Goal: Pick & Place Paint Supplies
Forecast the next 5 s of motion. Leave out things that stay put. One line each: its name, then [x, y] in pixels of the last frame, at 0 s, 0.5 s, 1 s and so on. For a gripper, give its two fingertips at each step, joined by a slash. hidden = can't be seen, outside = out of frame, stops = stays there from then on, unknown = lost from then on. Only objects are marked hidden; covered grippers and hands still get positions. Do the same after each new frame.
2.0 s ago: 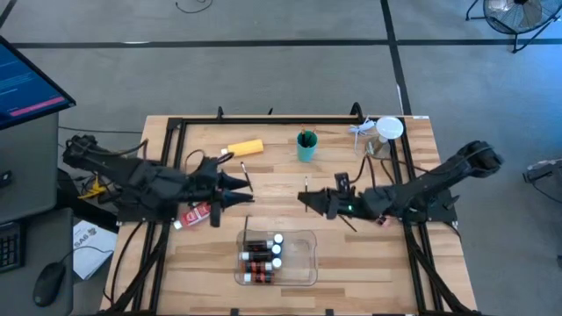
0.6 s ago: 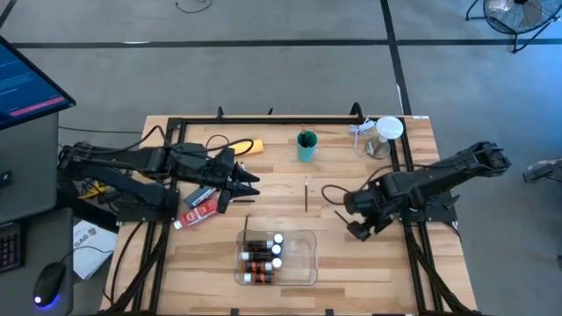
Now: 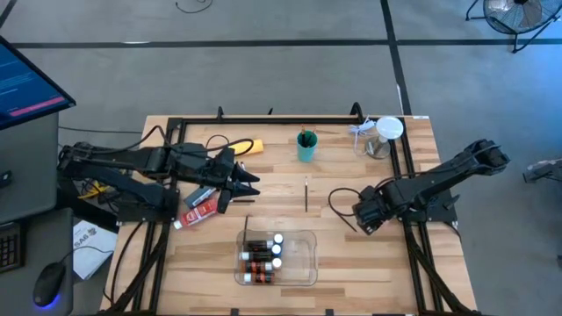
pink paint bottle: hidden hidden hidden hidden hidden [310, 158] [305, 162] [303, 166] stops
robot's left gripper: [259, 183]/[259, 188] [259, 185]/[259, 191] [259, 186]/[258, 191] [259, 187]/[258, 193] [263, 197]/[261, 202] [279, 168]/[277, 169] [302, 150]/[299, 150] [297, 157]/[293, 159] [295, 146]/[290, 147] [300, 157]/[296, 157] [304, 158]/[300, 159]
robot's right gripper: [372, 221]/[383, 211] [376, 227]/[388, 217] [372, 233]/[383, 227] [358, 232]/[362, 230] [330, 213]/[335, 211] [300, 177]/[304, 176] [296, 181]/[299, 179] [294, 184]/[296, 182] [294, 190]/[296, 188] stops

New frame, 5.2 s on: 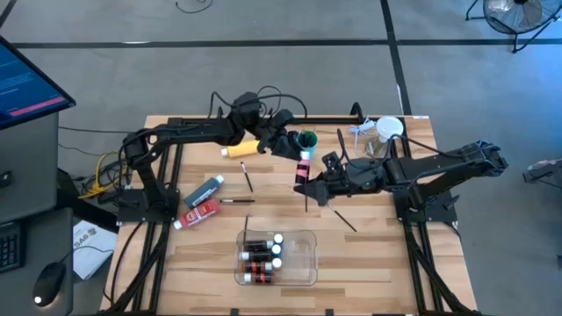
pink paint bottle: [303, 169] [303, 169] [303, 169] [303, 169] [302, 171] [290, 160] [271, 187] [267, 247] [267, 270] [269, 275] [273, 274]
robot's left gripper: [305, 157]/[301, 158] [309, 156]/[305, 157] [310, 160]/[306, 161] [308, 162]/[305, 162] [305, 163]/[304, 163] [292, 150]/[291, 150] [273, 179]/[273, 180] [270, 243]/[270, 245] [269, 263]/[270, 265] [269, 272]/[270, 274] [274, 270]/[274, 272]
robot's right gripper: [294, 189]/[297, 187] [294, 189]/[297, 187] [295, 190]/[297, 187] [295, 190]/[297, 187] [294, 190]/[298, 187] [294, 205]/[294, 199] [300, 226]/[298, 216] [315, 252]/[313, 237] [304, 245]/[308, 230] [291, 256]/[296, 242] [292, 255]/[297, 241]

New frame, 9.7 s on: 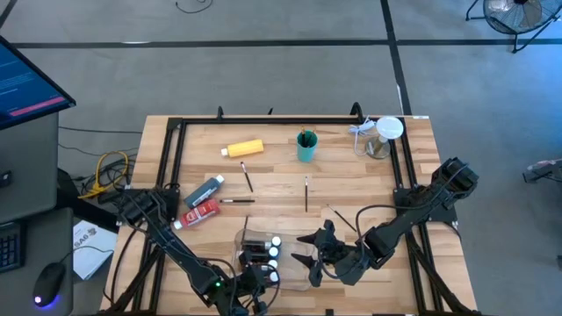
robot's left gripper: [276, 276]/[276, 278] [276, 276]/[277, 279] [275, 276]/[277, 281] [275, 274]/[277, 280] [276, 272]/[278, 278] [275, 265]/[277, 272] [279, 264]/[281, 271] [279, 237]/[280, 244] [274, 195]/[275, 201] [277, 173]/[276, 178] [277, 172]/[276, 177]
robot's right gripper: [292, 254]/[297, 240] [292, 254]/[297, 239] [291, 252]/[297, 238] [291, 252]/[297, 238] [291, 252]/[297, 238] [291, 252]/[297, 238] [291, 253]/[296, 239] [300, 261]/[302, 245] [312, 237]/[311, 223] [300, 197]/[301, 185] [322, 184]/[328, 178]

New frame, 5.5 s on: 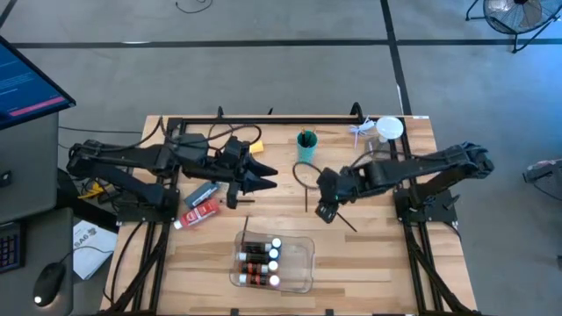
thin black paintbrush: [342, 219] [342, 219] [342, 219] [342, 219] [342, 219] [342, 219] [342, 219] [343, 218] [339, 205] [319, 160] [309, 142]
robot's left gripper: [277, 176]/[277, 182] [280, 184]/[279, 189] [272, 190]/[272, 195] [252, 171]/[252, 175] [247, 171]/[247, 175] [247, 171]/[247, 175] [247, 170]/[247, 174] [246, 168]/[246, 171] [246, 168]/[246, 171] [246, 163]/[246, 167] [245, 155]/[245, 158]
robot's right gripper: [319, 202]/[325, 193] [328, 206]/[335, 203] [330, 209]/[338, 203] [328, 209]/[334, 203] [327, 204]/[334, 198] [328, 206]/[334, 199] [326, 208]/[331, 202] [330, 206]/[330, 206] [326, 198]/[326, 198] [316, 136]/[316, 136] [314, 104]/[314, 104]

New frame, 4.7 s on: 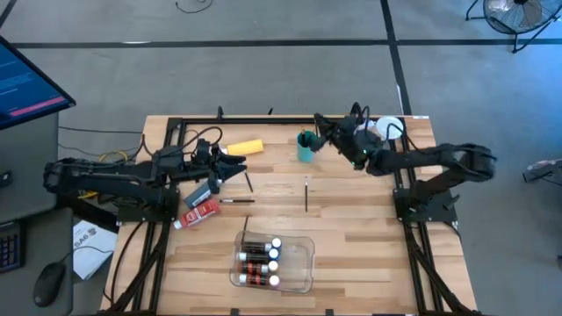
robot's left gripper: [246, 160]/[246, 164] [245, 153]/[245, 157] [244, 153]/[245, 156] [244, 155]/[246, 159] [244, 155]/[246, 158] [242, 147]/[241, 149] [229, 134]/[226, 135] [220, 127]/[216, 128] [214, 129]/[208, 130] [214, 121]/[209, 122] [217, 127]/[212, 128]
robot's right gripper: [315, 115]/[315, 115] [313, 105]/[313, 105] [308, 112]/[308, 112] [308, 116]/[309, 116] [307, 118]/[315, 113] [320, 115]/[327, 111] [316, 136]/[319, 134] [317, 129]/[318, 128] [318, 127]/[318, 126] [319, 124]/[319, 124] [309, 167]/[312, 168]

